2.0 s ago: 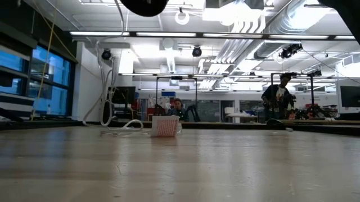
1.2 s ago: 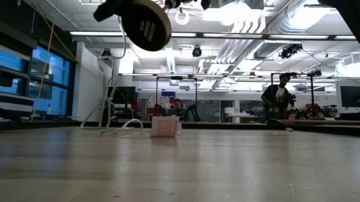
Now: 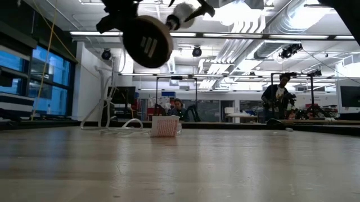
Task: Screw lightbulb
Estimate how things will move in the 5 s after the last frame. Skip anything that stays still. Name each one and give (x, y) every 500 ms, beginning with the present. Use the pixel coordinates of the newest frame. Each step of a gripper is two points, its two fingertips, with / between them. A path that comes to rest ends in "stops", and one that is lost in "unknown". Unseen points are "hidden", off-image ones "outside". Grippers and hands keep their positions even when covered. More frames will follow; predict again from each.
lamp with round wooden base: (150, 39) (138, 26) (153, 46) (148, 70) hidden hidden hidden (153, 14) (168, 33) (178, 35) (181, 36)
white lightbulb: (183, 15) (151, 7) (181, 4) (175, 24) hidden hidden hidden hidden (190, 2) (202, 2) (208, 2)
robot's left gripper: (142, 30)/(139, 35) (127, 20)/(127, 24) (143, 41)/(142, 48) (138, 68)/(137, 74) (131, 5)/(132, 11) outside outside outside (158, 28)/(157, 33) (170, 29)/(169, 35) (172, 28)/(171, 33)
robot's right gripper: (169, 7)/(183, 21) outside/(200, 8) outside (191, 8)/(201, 13) outside outside outside outside outside (191, 0)/(205, 11) (195, 5)/(208, 13)

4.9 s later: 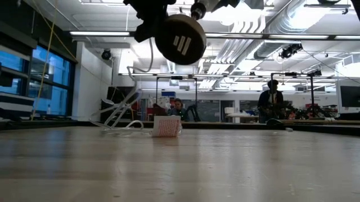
lamp with round wooden base: (181, 36) (181, 37) (181, 37) (175, 24) (157, 10) hidden hidden (131, 17) (141, 28) (151, 40) (156, 38)
white lightbulb: (208, 2) (210, 3) (210, 3) hidden hidden hidden hidden hidden hidden (186, 8) (193, 8)
robot's left gripper: (172, 28)/(171, 33) (173, 28)/(172, 34) (173, 28)/(172, 33) (168, 15)/(167, 20) outside outside outside outside (133, 30)/(131, 35) (144, 29)/(141, 35) (149, 28)/(146, 34)
robot's right gripper: (195, 4)/(208, 14) (196, 9)/(203, 15) (197, 10)/(204, 14) (188, 1)/(194, 6) outside outside outside outside outside (177, 4)/(188, 16) (178, 9)/(188, 20)

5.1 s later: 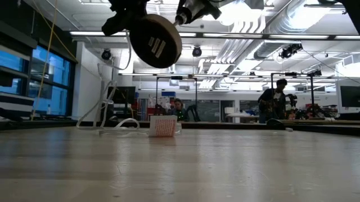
lamp with round wooden base: (157, 38) (154, 42) (155, 42) (146, 26) hidden hidden hidden hidden (94, 43) (93, 68) (97, 63)
white lightbulb: (195, 7) (191, 12) (192, 12) (184, 4) hidden hidden hidden hidden (182, 46) (190, 74) (207, 60)
robot's left gripper: (150, 27)/(148, 33) (146, 31)/(143, 36) (147, 31)/(145, 36) (141, 23)/(139, 27) outside outside outside outside (75, 34)/(66, 36) (73, 58)/(61, 59) (86, 51)/(76, 54)
robot's right gripper: (177, 11)/(188, 22) (178, 12)/(189, 22) (181, 16)/(188, 22) (178, 12)/(184, 18) outside outside outside outside outside/(199, 3) (200, 6)/(195, 14) (185, 5)/(184, 28)

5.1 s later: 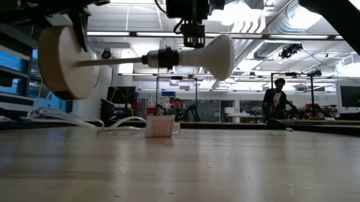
lamp with round wooden base: (98, 62) (73, 46) (65, 45) (76, 41) (79, 39) (82, 36) (94, 45) (102, 51) (97, 48) (92, 48) (88, 45)
white lightbulb: (211, 57) (206, 44) (200, 64) (197, 62) (196, 53) (196, 43) (199, 43) (211, 38) (219, 30) (222, 27) (224, 20)
robot's left gripper: (85, 49)/(75, 52) (61, 37)/(47, 39) (48, 36)/(31, 36) (61, 35)/(46, 35) (60, 28)/(44, 28) (62, 21)/(48, 21) (80, 38)/(69, 41) (85, 44)/(75, 47) (88, 39)/(78, 43) (83, 37)/(73, 42) (81, 32)/(71, 38)
robot's right gripper: (183, 5)/(183, 29) outside/(179, 15) (182, 27)/(176, 32) (191, 46)/(184, 44) (180, 48)/(174, 43) (174, 50)/(169, 44) (182, 25)/(175, 32) outside/(177, 14) outside/(193, 16) (190, 0)/(196, 27) (194, 8)/(198, 36)

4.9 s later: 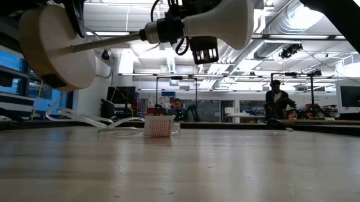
lamp with round wooden base: (89, 46) (85, 43) (94, 42) (92, 40) (78, 35) (74, 26) (71, 17) (84, 2) (95, 38) (121, 53) (128, 87)
white lightbulb: (223, 22) (228, 13) (232, 9) (232, 10) (230, 18) (221, 31) (213, 44) (200, 58) (216, 55) (222, 36) (222, 67)
robot's left gripper: (82, 34)/(71, 39) (81, 33)/(70, 38) (86, 31)/(75, 37) (85, 31)/(74, 37) (67, 30)/(54, 33) (57, 27)/(40, 27) (55, 3)/outside outside (72, 25)/(59, 24) (114, 38)/(113, 44) (117, 84)/(116, 91)
robot's right gripper: (193, 7)/(197, 35) outside/(202, 26) outside/(208, 25) (205, 1)/(207, 23) (206, 11)/(207, 31) (201, 27)/(199, 44) (196, 43)/(191, 53) (186, 56)/(183, 58) (204, 54)/(200, 56) (207, 32)/(209, 36) (205, 54)/(211, 59)

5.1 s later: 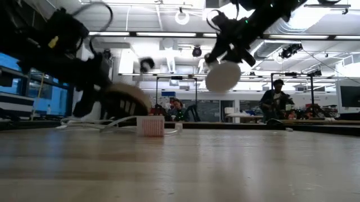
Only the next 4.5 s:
white lightbulb: (222, 75) (225, 83) (233, 81) (235, 81) (239, 82) (244, 83) (249, 84) (249, 111) (214, 115) (207, 117)
robot's left gripper: (119, 89)/(118, 96) (122, 102)/(118, 117) (117, 93)/(116, 108) (110, 95)/(105, 106) (125, 48)/(126, 43) (133, 38)/(139, 18) (116, 57)/(119, 46) (122, 60)/(125, 51) (122, 63)/(125, 54) (109, 46)/(110, 34)
robot's right gripper: (206, 61)/(212, 66) (209, 71)/(215, 75) (216, 69)/(221, 74) (219, 71)/(223, 75) (221, 67)/(224, 75) (233, 54)/(232, 62) (242, 63)/(239, 71) (239, 71)/(238, 82) (243, 85)/(240, 89) (257, 95)/(253, 100)

